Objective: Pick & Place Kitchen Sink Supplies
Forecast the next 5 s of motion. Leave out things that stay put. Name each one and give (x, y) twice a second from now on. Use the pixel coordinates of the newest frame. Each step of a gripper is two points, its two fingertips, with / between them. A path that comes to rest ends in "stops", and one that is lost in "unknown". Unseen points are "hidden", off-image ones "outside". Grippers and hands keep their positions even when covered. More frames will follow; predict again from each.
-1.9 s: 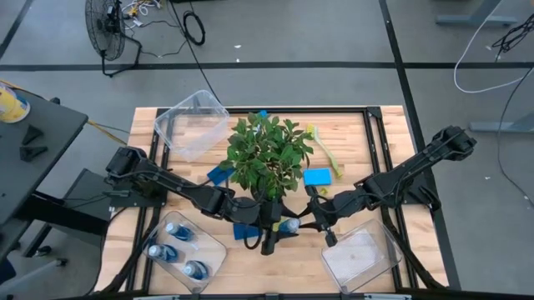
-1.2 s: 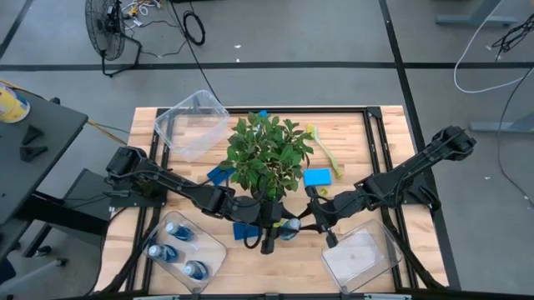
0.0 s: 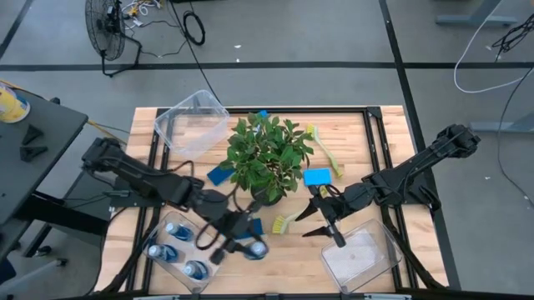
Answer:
water bottle with blue label: (255, 251) (225, 251) (212, 253) (206, 254) (202, 256) (204, 257) (208, 253) stops
robot's left gripper: (265, 247)/(259, 257) (235, 250)/(228, 260) (222, 256)/(214, 264) (214, 257)/(205, 264) (207, 258)/(198, 264) (209, 261)/(200, 267) (217, 256)/(209, 262) (223, 254)/(216, 260) stops

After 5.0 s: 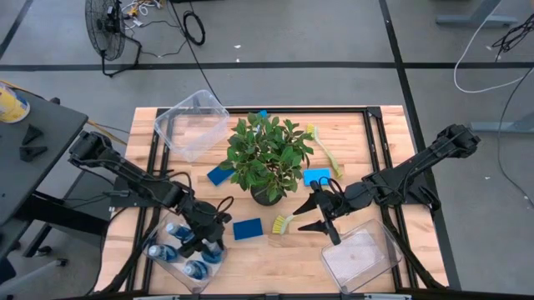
robot's left gripper: (223, 251)/(214, 259) (232, 251)/(218, 264) (247, 232)/(240, 244) (252, 218)/(252, 219) (253, 210)/(252, 210) (248, 211)/(247, 212) (225, 197)/(225, 198) (226, 206)/(226, 207) (217, 188)/(217, 188) (216, 177)/(216, 178) (218, 178)/(218, 179)
robot's right gripper: (298, 229)/(294, 215) (298, 229)/(294, 215) (297, 225)/(293, 211) (294, 216)/(292, 208) (293, 202)/(293, 202) (292, 200)/(292, 200) (292, 203)/(292, 203) (286, 194)/(286, 194) (283, 182)/(283, 182) (287, 178)/(287, 178) (289, 176)/(289, 175)

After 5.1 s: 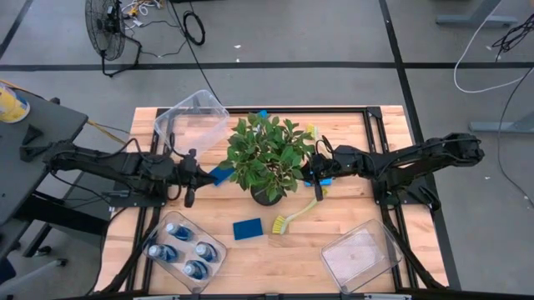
robot's left gripper: (218, 179)/(218, 180) (217, 181)/(217, 181) (217, 181)/(217, 181) (220, 181)/(221, 187) (224, 180)/(225, 190) (226, 177)/(227, 187) stops
robot's right gripper: (289, 176)/(289, 176) (290, 179)/(290, 179) (290, 179)/(290, 179) (290, 179)/(290, 179) (290, 179)/(290, 179) (296, 180)/(296, 179) (307, 170)/(307, 170) (311, 153)/(312, 152) (322, 141)/(323, 141) (326, 146)/(327, 146) (321, 151)/(326, 146)

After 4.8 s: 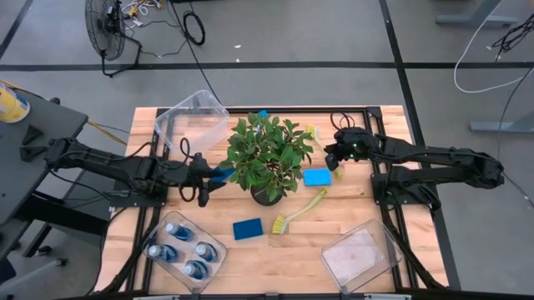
yellow dish brush: (325, 150) (325, 150) (325, 150) (325, 150) (324, 150) (324, 151) (323, 152) (321, 151) (308, 134) (298, 119) (296, 108)
robot's left gripper: (225, 175)/(227, 184) (225, 175)/(227, 183) (225, 175)/(227, 183) (225, 173)/(227, 182) (225, 173)/(227, 182) (225, 173)/(227, 182) (225, 173)/(227, 182) (225, 174)/(227, 182) (229, 167)/(231, 175) (229, 147)/(232, 154) (225, 130)/(229, 137)
robot's right gripper: (324, 149)/(326, 147) (318, 152)/(326, 144) (319, 153)/(329, 143) (319, 154)/(328, 145) (319, 157)/(327, 150) (321, 156)/(325, 152) (322, 155)/(323, 154) (319, 153)/(320, 152) (308, 139)/(309, 137) (299, 120)/(300, 118) (296, 109)/(297, 108)

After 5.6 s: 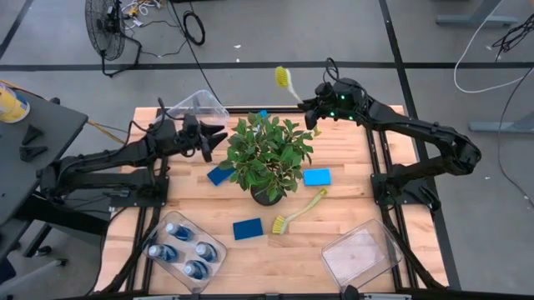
yellow dish brush: (298, 99) (297, 92) (287, 86) (271, 81) (255, 76) (244, 82) (241, 83) (239, 84) (239, 85) (243, 83) (243, 80)
robot's left gripper: (225, 127)/(228, 134) (217, 108)/(221, 114) (225, 109)/(230, 114) (221, 93)/(226, 98) (216, 83)/(221, 88) (220, 86)/(226, 92) (232, 83)/(237, 92) (245, 75)/(250, 85) (250, 77)/(254, 86) (250, 80)/(254, 89) (247, 73)/(253, 82)
robot's right gripper: (298, 105)/(299, 104) (298, 96)/(299, 95) (288, 93)/(289, 92) (274, 87)/(275, 86) (254, 82)/(254, 81) (246, 95)/(246, 93) (244, 93)/(244, 92) (242, 96)/(243, 94) (242, 97)/(243, 96) (244, 92)/(245, 90) (245, 88)/(246, 87)

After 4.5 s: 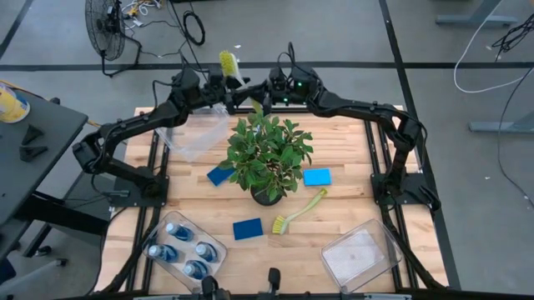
yellow dish brush: (243, 83) (243, 80) (244, 80) (243, 80) (243, 81) (230, 79) (218, 77) (204, 87) (200, 94) (200, 100) (199, 102)
robot's left gripper: (250, 80)/(254, 89) (247, 73)/(253, 82) (248, 75)/(252, 80) (250, 77)/(251, 78) (250, 77)/(251, 79) (241, 68)/(242, 69) (223, 69)/(224, 70) (206, 78)/(208, 79) (201, 88)/(203, 89) (201, 96)/(204, 97) (200, 97)/(203, 98)
robot's right gripper: (244, 92)/(245, 90) (245, 88)/(246, 87) (245, 89)/(246, 87) (245, 90)/(246, 88) (244, 92)/(246, 89) (244, 92)/(248, 81) (247, 89)/(250, 78) (247, 93)/(251, 83) stops

